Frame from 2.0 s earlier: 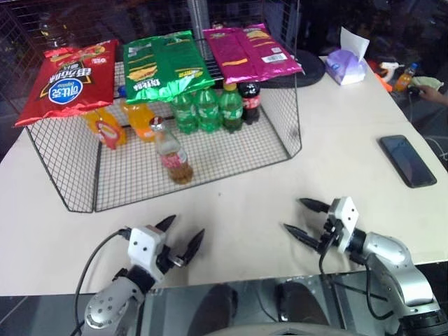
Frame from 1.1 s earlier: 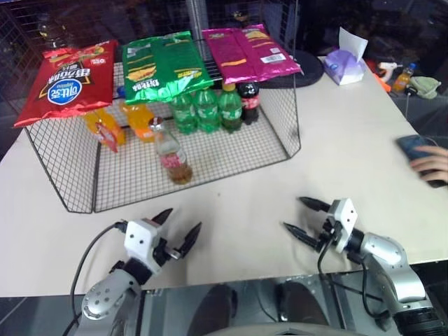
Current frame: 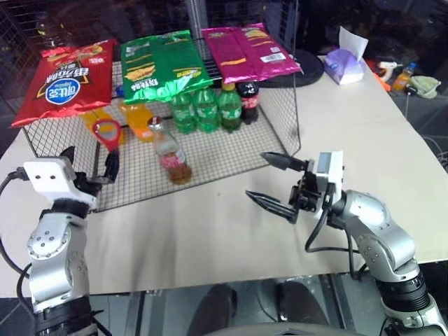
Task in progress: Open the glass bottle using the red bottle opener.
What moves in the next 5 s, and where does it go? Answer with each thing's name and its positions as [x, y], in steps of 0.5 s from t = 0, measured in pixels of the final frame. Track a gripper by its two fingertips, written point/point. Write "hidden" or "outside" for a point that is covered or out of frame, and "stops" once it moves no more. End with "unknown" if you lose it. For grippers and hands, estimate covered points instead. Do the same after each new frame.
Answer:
red bottle opener: [108, 135] [108, 134] [106, 135] [107, 136] [120, 140] [153, 147] [186, 155] [209, 161] stops
left gripper: [74, 146]/[116, 147] [85, 139]/[125, 141] [94, 127]/[121, 129] [106, 129]/[113, 128] [124, 133]/[130, 132] [159, 140]/[164, 139] [193, 147]/[198, 146] [217, 154]/[221, 154] stops
right gripper: [260, 154]/[246, 191] [253, 150]/[239, 190] [253, 151]/[237, 190] [253, 152]/[237, 192] [252, 158]/[236, 196] [245, 168]/[230, 201] [239, 178]/[224, 207] [224, 179]/[210, 202] [224, 178]/[206, 198] [219, 183]/[213, 188] [219, 183]/[215, 187]

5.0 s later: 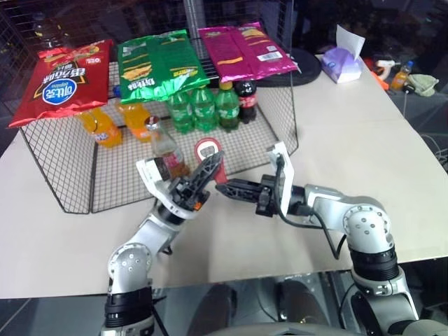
red bottle opener: [211, 161] [260, 139] [277, 135] [278, 135] [272, 139] [271, 138] [270, 137] [293, 124] [297, 129] [289, 133] [280, 138]
glass bottle: [169, 155] [168, 155] [169, 155] [168, 155] [167, 155] [171, 153] [183, 149] [226, 171] [237, 183] [237, 186] [236, 189]
metal bottle cap: [152, 121] [151, 121] [153, 121] [151, 121] [147, 122] [153, 119] [168, 113] [221, 134] [234, 146] [235, 154] [233, 160]
left gripper: [219, 151]/[223, 152] [215, 155]/[229, 165] [150, 141]/[193, 153] [142, 130]/[182, 137] [146, 131]/[176, 131] [152, 129]/[182, 130] [166, 124]/[196, 127] [218, 144]/[245, 155] [230, 155]/[257, 169] [232, 155]/[258, 173] [234, 154]/[258, 175]
right gripper: [219, 183]/[215, 187] [261, 160]/[258, 162] [277, 154]/[273, 157] [277, 153]/[273, 156] [272, 157]/[269, 160] [271, 156]/[267, 159] [270, 155]/[267, 158] [292, 144]/[288, 146] [295, 148]/[291, 151] [289, 152]/[285, 154] [282, 156]/[278, 159]

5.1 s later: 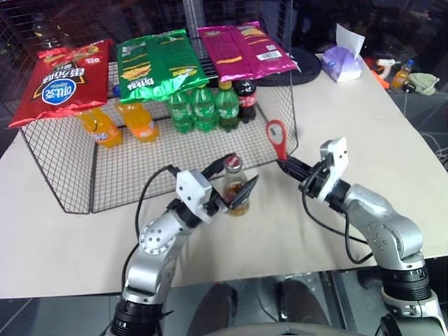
red bottle opener: [278, 139] [276, 138] [274, 136] [265, 141] [258, 147] [252, 154] [247, 158] [248, 157] [249, 155] stops
left gripper: [234, 153]/[258, 175] [234, 154]/[257, 172] [235, 155]/[257, 170] [236, 156]/[256, 168] [234, 156]/[255, 168] [233, 156]/[254, 168] [232, 155]/[253, 168] [233, 155]/[254, 167] [234, 155]/[255, 166] stops
right gripper: [281, 157]/[277, 160] [282, 151]/[277, 155] [283, 144]/[278, 149] [279, 142]/[275, 149] [272, 146]/[269, 154] [266, 149]/[264, 158] [263, 149]/[262, 160] [263, 146]/[264, 158] [264, 144]/[266, 156] [266, 142]/[269, 154] [265, 140]/[268, 151]

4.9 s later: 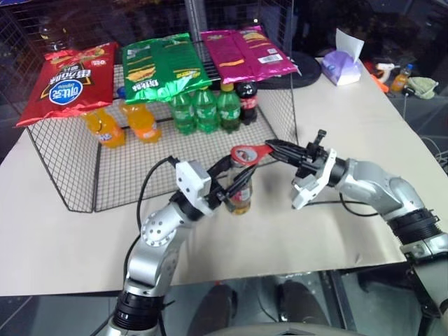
red bottle opener: [251, 153] [251, 152] [252, 152] [253, 151] [252, 149] [252, 145] [252, 143] [253, 141] [255, 143] [257, 144] [259, 144]
glass bottle: [239, 188] [240, 187] [242, 184] [244, 182] [245, 179] [246, 177] stops
metal bottle cap: [240, 157] [241, 155] [242, 155] [243, 155] [243, 153] [246, 149] [248, 147] [249, 145] stops
left gripper: [236, 153]/[258, 165] [236, 152]/[258, 163] [236, 152]/[258, 163] [237, 151]/[258, 164] [235, 151]/[257, 163] [237, 149]/[257, 160] [239, 146]/[259, 156] [242, 144]/[261, 153] [242, 144]/[260, 153] stops
right gripper: [265, 141]/[268, 152] [266, 138]/[269, 149] [267, 135]/[270, 147] [267, 133]/[272, 144] [264, 129]/[268, 141] [265, 129]/[267, 140] [267, 131]/[268, 142] [270, 134]/[268, 144] [272, 134]/[271, 146] [274, 134]/[273, 146] [277, 133]/[276, 145]

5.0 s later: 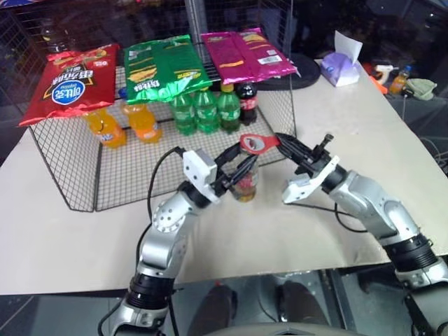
red bottle opener: [259, 144] [270, 129] [275, 113] [282, 111] [279, 118] [273, 129] [270, 132] [250, 147] [250, 146] [258, 128] [258, 145]
metal bottle cap: [250, 144] [252, 144] [251, 145] [239, 145] stops
left gripper: [243, 141]/[258, 155] [246, 141]/[263, 150] [245, 141]/[262, 151] [234, 148]/[260, 165] [234, 150]/[260, 170] [234, 153]/[260, 174] [233, 150]/[262, 172] [234, 147]/[265, 169] stops
right gripper: [277, 133]/[276, 145] [290, 113]/[290, 126] [297, 98]/[295, 111] [302, 101]/[299, 113] [298, 109]/[295, 121] [290, 119]/[288, 131] [286, 124]/[285, 136] [265, 140]/[265, 151] [266, 136]/[266, 148] [276, 116]/[276, 128] [274, 136]/[274, 148]

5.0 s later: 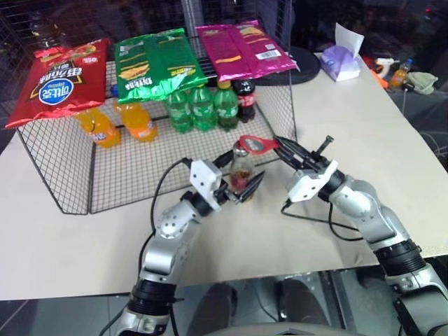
red bottle opener: [258, 145] [249, 146] [251, 148] [252, 147] [251, 147] [251, 144] [256, 122] [270, 108] [273, 117] [280, 143] [283, 167]
metal bottle cap: [241, 146] [238, 146] [240, 146] [240, 146] [240, 146] [242, 145] [246, 123] hidden hidden hidden [228, 220]
left gripper: [237, 148]/[265, 171] [235, 148]/[266, 169] [237, 144]/[269, 165] [237, 147]/[267, 164] [237, 150]/[266, 163] [237, 150]/[265, 164] [237, 150]/[266, 163] [237, 150]/[266, 163] [234, 152]/[263, 173] [223, 164]/[248, 187] [212, 171]/[237, 192]
right gripper: [274, 136]/[274, 148] [265, 139]/[265, 150] [266, 140]/[266, 151] [266, 141]/[266, 152] [264, 144]/[262, 153] [266, 134]/[267, 146] [275, 106]/[276, 120] [288, 99]/[286, 112] [290, 111]/[286, 122] [292, 146]/[288, 153] [293, 176]/[288, 182]

